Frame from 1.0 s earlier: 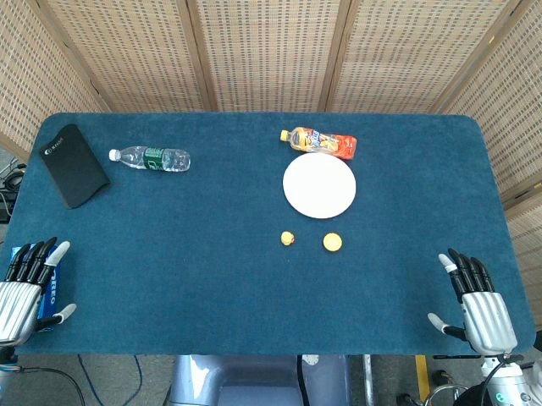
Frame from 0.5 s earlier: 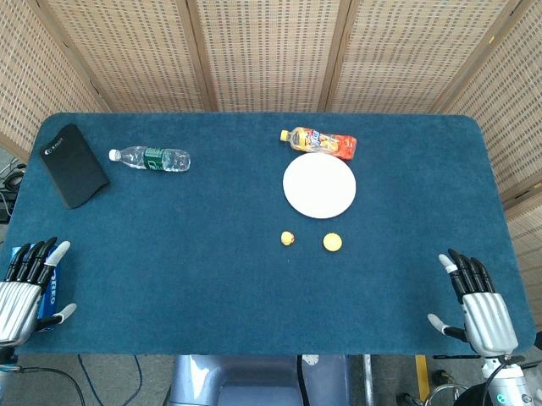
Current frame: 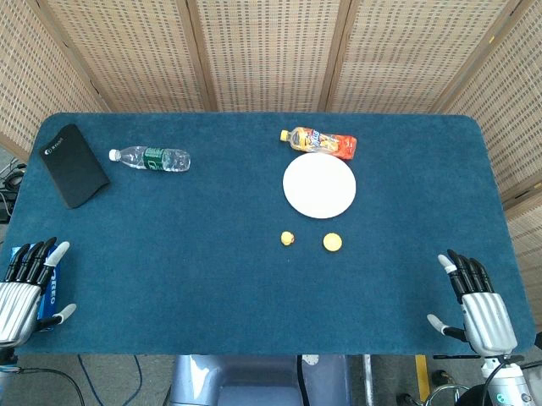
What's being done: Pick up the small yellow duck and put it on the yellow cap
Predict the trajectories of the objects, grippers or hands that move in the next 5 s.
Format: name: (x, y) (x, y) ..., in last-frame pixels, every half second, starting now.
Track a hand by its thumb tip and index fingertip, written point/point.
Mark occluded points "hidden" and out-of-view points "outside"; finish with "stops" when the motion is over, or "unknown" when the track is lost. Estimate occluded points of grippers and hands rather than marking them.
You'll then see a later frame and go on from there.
small yellow duck: (287, 239) (287, 239) (287, 239) (287, 239) (287, 239) hidden hidden (287, 239) (289, 238) (292, 233) (312, 236)
left robot hand: (74, 306)/(66, 244) (72, 304)/(64, 242) (71, 304)/(61, 241) (69, 302)/(59, 239) (67, 300)/(56, 237) (65, 299)/(53, 236) stops
right robot hand: (429, 316)/(440, 256) (427, 314)/(439, 255) (387, 288)/(390, 237) (325, 263)/(319, 226) (284, 254)/(279, 228) (274, 249)/(270, 231) (280, 248)/(275, 228) (287, 249)/(283, 229) (291, 247)/(287, 229) (294, 243)/(290, 226) (313, 246)/(310, 228)

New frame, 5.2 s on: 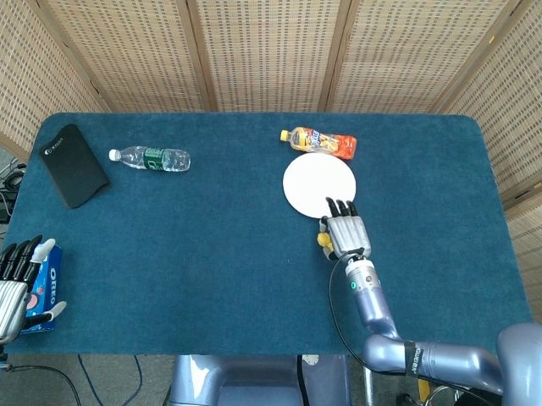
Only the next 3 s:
small yellow duck: (324, 239) (335, 241) stops
left robot hand: (64, 304)/(53, 240) (66, 304)/(56, 242) (68, 304)/(58, 243) (68, 305)/(58, 242) (69, 306)/(61, 243) (74, 308)/(67, 246) (77, 311)/(72, 249)
right robot hand: (325, 250)/(323, 231) (334, 251)/(331, 232) (336, 253)/(335, 233) (333, 252)/(332, 230) (340, 254)/(338, 217) (374, 262)/(376, 215) (426, 300)/(438, 245)

